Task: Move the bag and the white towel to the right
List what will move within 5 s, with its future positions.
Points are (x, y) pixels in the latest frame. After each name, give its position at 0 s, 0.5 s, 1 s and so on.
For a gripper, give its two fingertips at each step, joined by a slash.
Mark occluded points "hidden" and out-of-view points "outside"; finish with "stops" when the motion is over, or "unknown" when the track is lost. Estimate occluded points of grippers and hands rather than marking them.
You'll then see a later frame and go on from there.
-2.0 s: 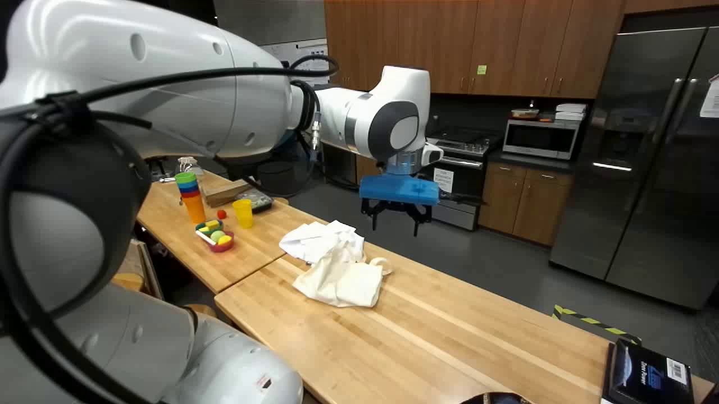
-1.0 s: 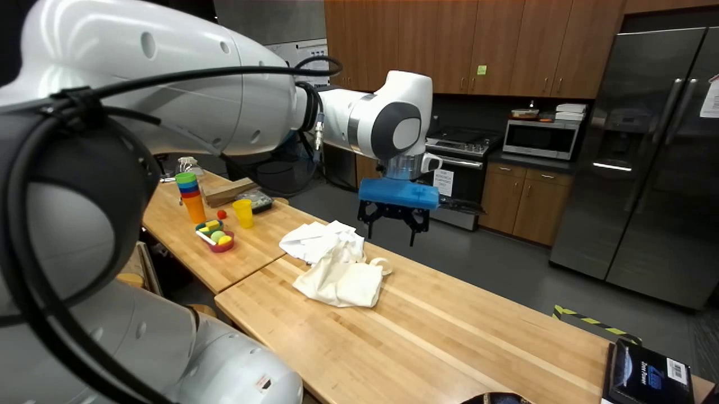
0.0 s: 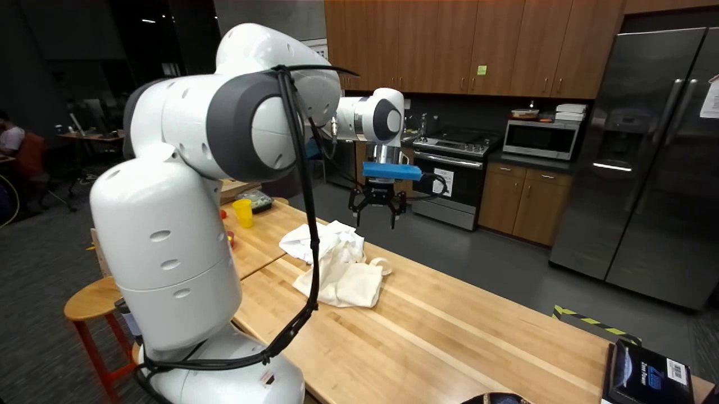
gripper: (391, 230)/(360, 228) (341, 236)/(314, 226) (340, 237)/(313, 226) (334, 242)/(311, 231) (338, 234)/(316, 226) (339, 256)/(317, 249) (338, 256)/(328, 253) (336, 224)/(334, 223) (344, 234)/(329, 229) (357, 260)/(333, 255) (348, 250)/(325, 245)

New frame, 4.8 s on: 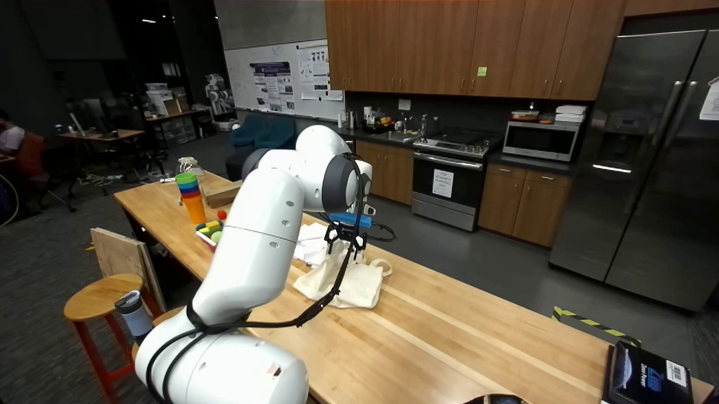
cream canvas tote bag: (343, 279) (343, 279) (343, 279) (343, 279) (346, 267) (354, 236) (358, 209) (373, 207) (366, 206) (391, 223) (420, 243)
gripper: (353, 259)/(330, 253) (338, 241)/(315, 236) (337, 257)/(315, 248) (333, 259)/(323, 255) (333, 242)/(332, 242) (348, 197)/(346, 196) (360, 166)/(359, 166) (363, 160)/(362, 160) (364, 161)/(363, 160) (388, 131)/(387, 131) (417, 157)/(417, 156)

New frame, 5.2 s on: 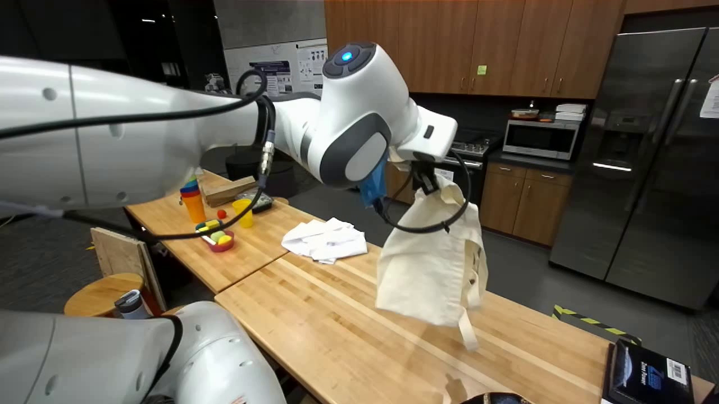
cream canvas tote bag: (434, 261) (475, 349) (474, 361) (464, 359) (440, 364) (429, 364) (428, 364) (410, 366) (401, 365) stops
gripper: (434, 187)/(433, 185) (488, 276)/(488, 274) (519, 353)/(518, 350) (504, 340)/(503, 338) (464, 350)/(463, 348) (433, 329)/(432, 328) (433, 329)/(432, 327) (439, 333)/(431, 324) (445, 333)/(428, 314) (446, 295)/(421, 274) (414, 276)/(389, 264)

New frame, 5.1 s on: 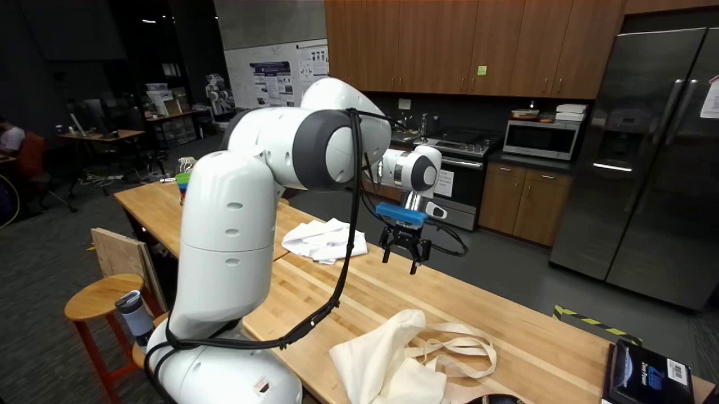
gripper: (411, 275)/(385, 264) (410, 273)/(384, 263) (411, 259)/(382, 256) (390, 233)/(362, 238) (377, 224)/(355, 233) (376, 227)/(355, 236) (379, 231)/(358, 240) (364, 225)/(344, 232) (343, 225)/(324, 229) (343, 238)/(324, 241) (342, 245)/(332, 247)

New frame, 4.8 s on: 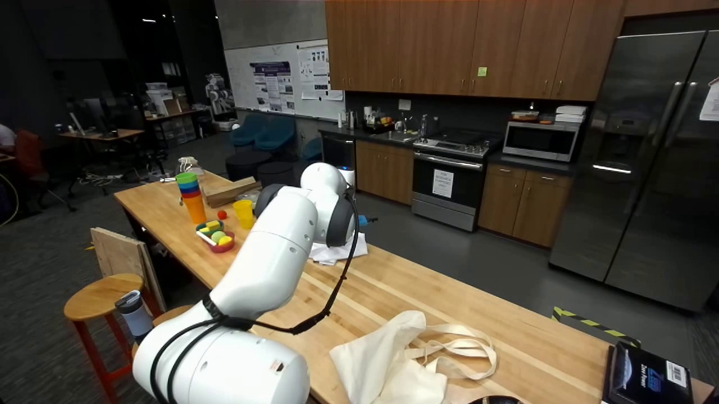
white towel: (324, 241) (324, 241) (324, 241) (324, 241) (324, 242) (325, 243) (331, 245) (336, 248) (343, 254) (378, 279) (419, 302)
gripper: (343, 243)/(329, 245) (340, 247)/(337, 247) (343, 248)/(336, 249) (345, 252)/(330, 255) (341, 254)/(335, 255) (342, 253)/(342, 253) (354, 254)/(354, 255) (366, 261)/(366, 261) (382, 265)/(382, 265) (411, 284)/(411, 284) (456, 323)/(456, 323)

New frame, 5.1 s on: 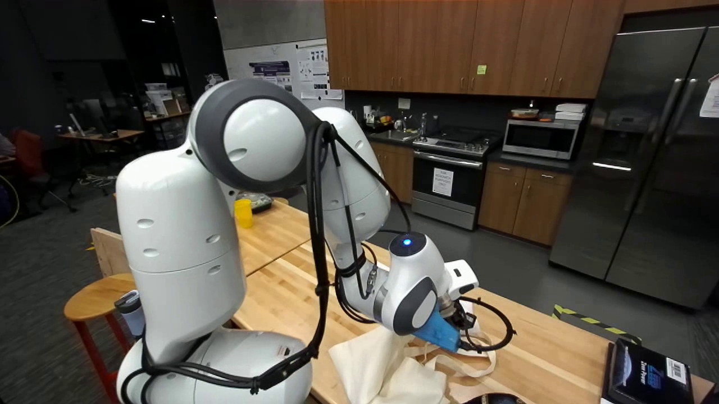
white towel: (425, 305) (428, 308) (426, 307) (423, 307) (422, 306) (422, 306) (421, 303) (416, 293) (427, 292) (433, 272) (445, 245)
gripper: (458, 329)/(457, 329) (453, 340)/(446, 338) (453, 328)/(437, 323) (456, 281)/(429, 277) (415, 283)/(390, 280) (414, 293)/(393, 282) (407, 298)/(391, 285) (402, 285)/(396, 281) (410, 280)/(409, 279) (424, 251)/(422, 251) (446, 225)/(444, 225)

